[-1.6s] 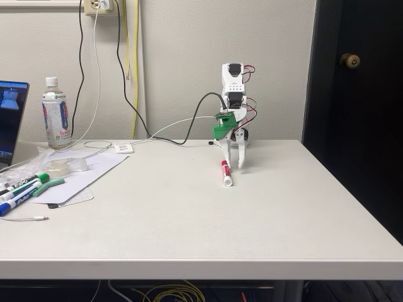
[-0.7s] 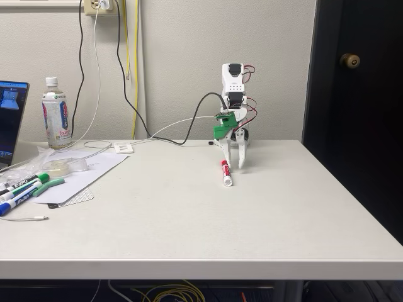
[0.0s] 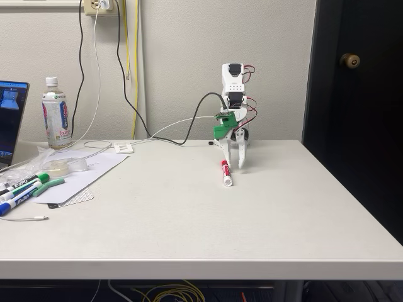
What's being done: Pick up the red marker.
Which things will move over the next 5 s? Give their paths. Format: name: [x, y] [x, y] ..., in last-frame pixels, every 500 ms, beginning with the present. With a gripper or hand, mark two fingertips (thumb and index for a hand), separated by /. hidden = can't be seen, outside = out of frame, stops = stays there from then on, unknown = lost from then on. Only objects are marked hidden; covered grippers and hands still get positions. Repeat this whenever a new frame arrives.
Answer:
red marker: [227, 173] [227, 173] [227, 173] [227, 173] [227, 173] [227, 173] [227, 173] [227, 173] [222, 173] [221, 165] [223, 135]
white robot gripper: [230, 168]/[240, 169] [226, 159]/[236, 160] [222, 149]/[232, 151] [219, 140]/[229, 142] [217, 154]/[227, 155] [217, 163]/[232, 164] [218, 169]/[235, 169] [219, 174]/[234, 175] [219, 174]/[229, 175] [219, 166]/[229, 167] [222, 136]/[230, 136]

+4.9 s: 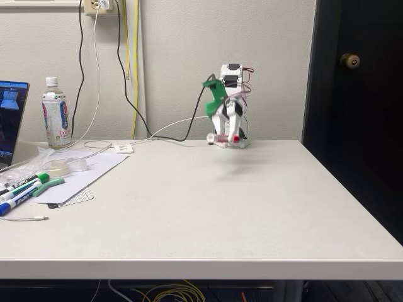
red marker: [223, 138] [225, 120] [227, 101] [229, 82] [234, 86] [235, 87] [236, 89] [235, 90] [233, 90] hidden hidden
white robot gripper: [222, 140]/[230, 140] [224, 122]/[230, 120] [227, 104]/[230, 100] [230, 86]/[230, 79] [236, 89]/[237, 82] [238, 91]/[238, 84] [239, 93]/[240, 86] [238, 94]/[239, 86] [238, 94]/[238, 83] [237, 94]/[238, 86] [237, 94]/[238, 91]
human hand: outside outside outside outside outside outside outside [323, 70]/[315, 58] [237, 89]/[230, 83] [194, 115]/[186, 112] [211, 187]/[203, 188]

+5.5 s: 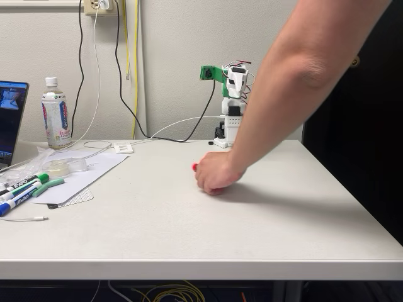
red marker: [203, 176] hidden hidden hidden [190, 172] [190, 172] [190, 172] [194, 172] stops
white robot gripper: [237, 94]/[238, 91] [237, 94]/[238, 91] [237, 94]/[238, 91] [237, 96]/[238, 92] [237, 99]/[238, 95] [231, 96]/[232, 94] [212, 84]/[214, 84] [199, 89]/[203, 89] [197, 107]/[202, 107] [199, 124]/[204, 124] [194, 137]/[199, 137]
human hand: [207, 179]/[200, 182] [184, 177]/[174, 182] [186, 176]/[172, 182] [185, 176]/[171, 181] [292, 185]/[292, 204] outside outside outside outside outside outside

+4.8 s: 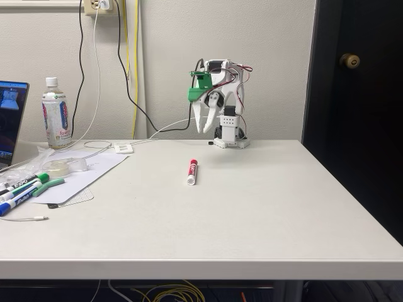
red marker: [193, 172] [203, 172] [196, 172] [197, 172] [199, 172] [201, 172] [198, 172] [200, 172] [197, 172] stops
white robot gripper: [199, 133]/[204, 133] [187, 142]/[192, 143] [184, 149]/[195, 151] [187, 157]/[203, 159] [190, 164]/[211, 167] [193, 174]/[220, 174] [192, 176]/[217, 177] [191, 176]/[213, 178] [190, 175]/[210, 177] [190, 175]/[206, 175] [191, 174]/[203, 175]

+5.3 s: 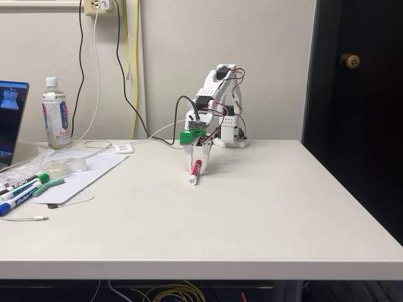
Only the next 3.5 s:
red marker: [195, 172] [195, 172] [201, 162] [215, 125] [226, 97] [231, 88] [234, 85] [237, 82]
white robot gripper: [191, 174]/[201, 174] [191, 174]/[201, 174] [198, 162]/[209, 163] [211, 125]/[220, 127] [225, 100]/[229, 96] [231, 91]/[233, 85] [234, 88]/[236, 82] [237, 86]/[239, 78]

